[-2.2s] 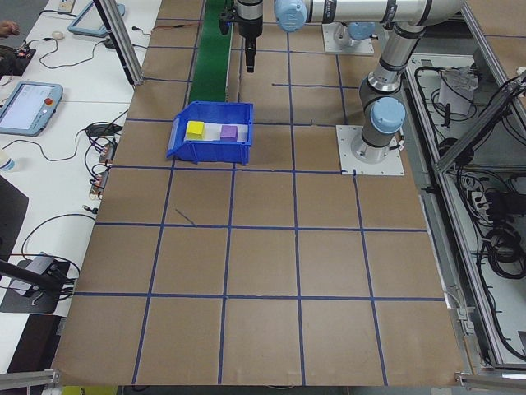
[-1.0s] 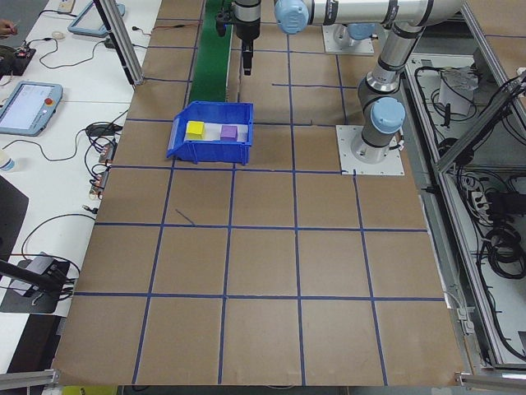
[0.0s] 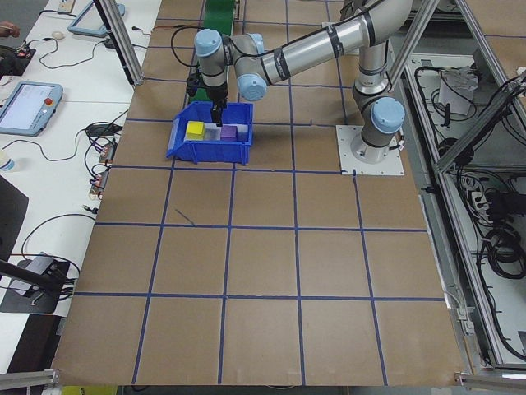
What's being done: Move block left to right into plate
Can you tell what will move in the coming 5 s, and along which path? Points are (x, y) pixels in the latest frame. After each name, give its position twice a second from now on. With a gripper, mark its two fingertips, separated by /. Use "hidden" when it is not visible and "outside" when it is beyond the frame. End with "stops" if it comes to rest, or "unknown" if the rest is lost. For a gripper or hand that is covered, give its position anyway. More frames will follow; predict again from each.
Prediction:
purple block: (228, 133) (228, 133) (228, 133) (225, 125) (222, 113) (219, 83) (215, 60) (211, 68) (207, 77) (207, 75) (208, 70)
robot's left gripper: (219, 125)/(224, 108) (221, 135)/(225, 118) (225, 139)/(228, 126) (226, 139)/(228, 133) (222, 110)/(222, 104) (220, 66)/(220, 60) (213, 61)/(214, 55) (210, 75)/(212, 61) (206, 83)/(209, 66) (198, 81)/(200, 64) (191, 99)/(193, 81)

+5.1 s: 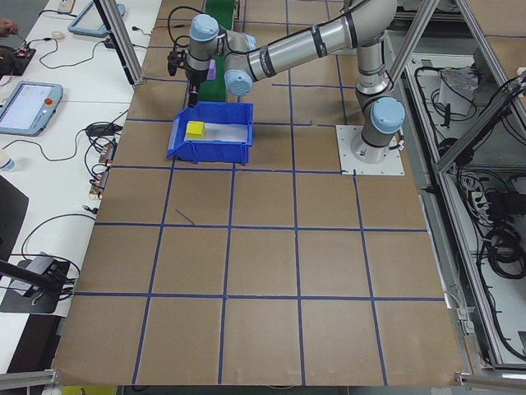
purple block: (208, 69) hidden hidden (210, 55) (210, 51) (211, 47) (211, 43) (212, 39) (213, 35) (214, 31) (214, 27)
robot's left gripper: (191, 104)/(193, 86) (192, 119)/(194, 102) (193, 129)/(195, 112) (194, 133)/(197, 116) (196, 134)/(201, 117) (194, 136)/(199, 119) (195, 139)/(199, 121) (195, 138)/(199, 121) (195, 139)/(199, 122) (197, 134)/(199, 128) (193, 128)/(194, 122)
robot's right gripper: outside outside outside (222, 0)/outside stops

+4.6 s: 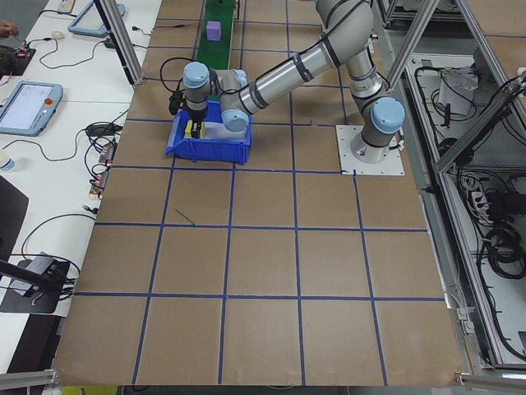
purple block: (214, 30) (214, 27) hidden hidden hidden hidden hidden (217, 7) hidden hidden hidden
yellow block: (195, 130) (189, 122) (193, 95) (199, 67) (201, 68) (204, 71) (206, 73) hidden hidden hidden (209, 53)
robot's left gripper: (197, 134)/(199, 128) (192, 125)/(193, 119) (192, 81)/(194, 76) (204, 72)/(205, 66) (204, 84)/(209, 68) (202, 78)/(207, 62) (204, 92)/(207, 76) (211, 117)/(214, 101) (214, 124)/(216, 107) (221, 133)/(223, 116) (225, 139)/(226, 122)
robot's right gripper: (220, 4)/outside (220, 4)/outside (219, 4)/outside (217, 4)/outside (214, 6)/(217, 2) (214, 8)/(217, 4) (215, 12)/(217, 7) (218, 13)/(218, 12) (220, 0)/outside outside outside

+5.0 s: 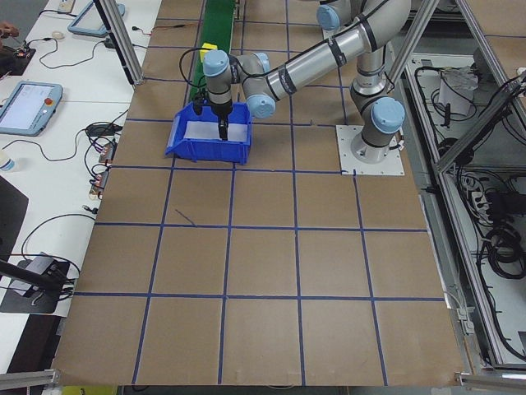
yellow block: (209, 53) (209, 49) (210, 45) (211, 40) (212, 36) (212, 32) (213, 28) (213, 24) (213, 21) (214, 17) (214, 14)
robot's left gripper: (225, 139)/(225, 122) (227, 142)/(227, 125) (212, 136)/(212, 118) (202, 127)/(202, 109) (190, 132)/(191, 113) (187, 135)/(189, 116) (187, 136)/(189, 118) stops
robot's right gripper: outside outside outside outside outside (222, 3)/outside (219, 8)/(222, 3) (218, 8)/(221, 3) (216, 8)/(219, 3) (214, 11)/(218, 6) (212, 12)/(216, 7)

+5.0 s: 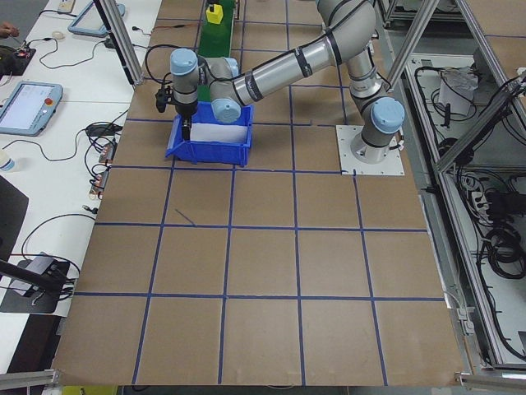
robot's left gripper: (187, 139)/(189, 121) (187, 139)/(189, 122) (187, 141)/(189, 123) (187, 139)/(188, 121) (189, 117)/(191, 98) (215, 89)/(216, 71) (234, 63)/(237, 46) (239, 55)/(241, 39) (237, 59)/(239, 43) stops
robot's right gripper: (212, 12)/(217, 7) (210, 12)/(215, 7) (213, 16)/(215, 14) (215, 10)/(216, 7) outside outside outside outside outside outside outside

